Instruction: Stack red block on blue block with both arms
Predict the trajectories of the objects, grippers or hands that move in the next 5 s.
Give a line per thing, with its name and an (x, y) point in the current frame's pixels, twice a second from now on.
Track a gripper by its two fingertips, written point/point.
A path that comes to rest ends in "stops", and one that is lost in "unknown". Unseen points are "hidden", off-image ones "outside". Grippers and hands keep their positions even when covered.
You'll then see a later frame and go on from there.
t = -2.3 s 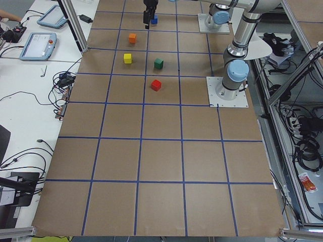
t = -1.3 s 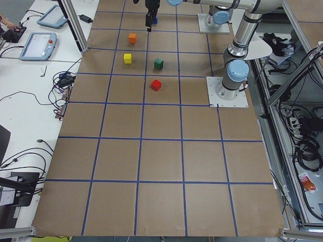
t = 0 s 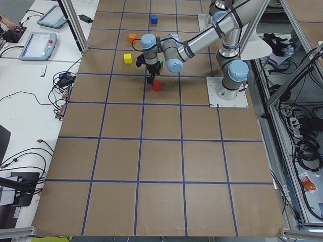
red block: (156, 85) (156, 85) (152, 80) (148, 71) (146, 46) (146, 48) (146, 50) stops
robot's left gripper: (153, 85)/(158, 76) (155, 89)/(160, 80) (150, 85)/(154, 80) (143, 63)/(145, 58) (146, 51)/(147, 46) (148, 52)/(149, 47) (143, 50)/(145, 41) (141, 43)/(145, 34) (148, 38)/(152, 28) stops
robot's right gripper: outside outside outside outside outside outside outside outside (149, 7)/(150, 0) (143, 23)/(143, 16) (144, 38)/(145, 31)

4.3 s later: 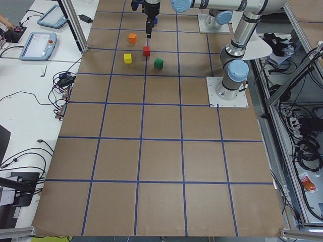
robot's right gripper: (145, 15)/(146, 9) (144, 33)/(144, 26) (145, 44)/(145, 36) (146, 49)/(147, 42) (147, 53)/(148, 45) (148, 53)/(149, 47) (147, 52)/(148, 48) (145, 40)/(146, 35) (145, 17)/(146, 13) (149, 6)/(149, 2) (155, 6)/(154, 2)

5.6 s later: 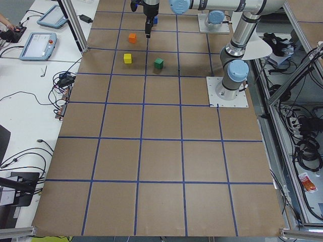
robot's right gripper: (157, 11)/(156, 8) (157, 12)/(156, 9) (157, 14)/(156, 10) (156, 14)/(155, 11) (156, 14)/(155, 11) (156, 15)/(155, 12) (156, 15)/(155, 12) (156, 15)/(154, 9) (153, 7)/(152, 1) outside outside

